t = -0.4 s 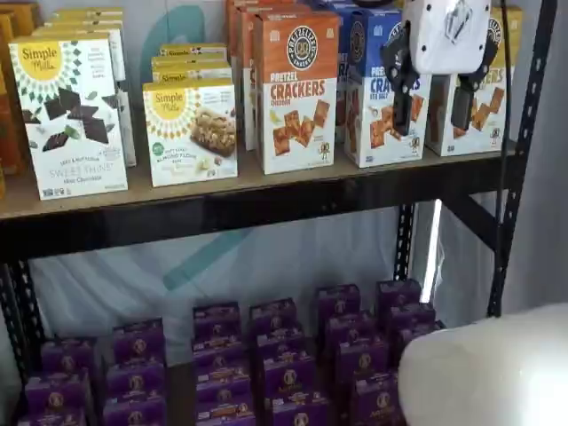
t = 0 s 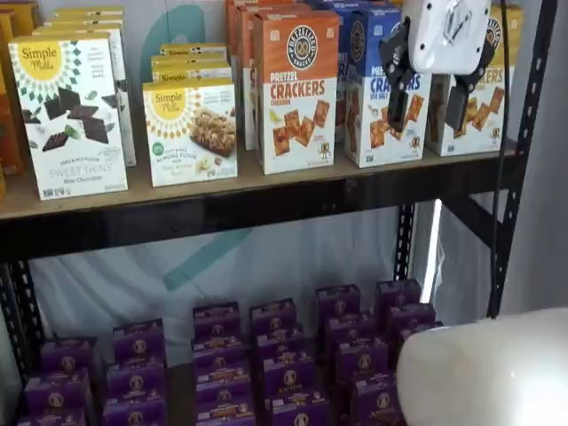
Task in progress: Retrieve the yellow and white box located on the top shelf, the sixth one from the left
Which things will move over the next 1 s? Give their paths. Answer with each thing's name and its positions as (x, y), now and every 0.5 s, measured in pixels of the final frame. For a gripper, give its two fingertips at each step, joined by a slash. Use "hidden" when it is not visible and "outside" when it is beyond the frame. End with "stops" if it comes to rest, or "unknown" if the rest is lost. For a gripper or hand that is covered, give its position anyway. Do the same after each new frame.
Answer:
white robot gripper with black fingers: (397, 130)/(454, 129) (407, 132)/(463, 128) (428, 126)/(477, 119)

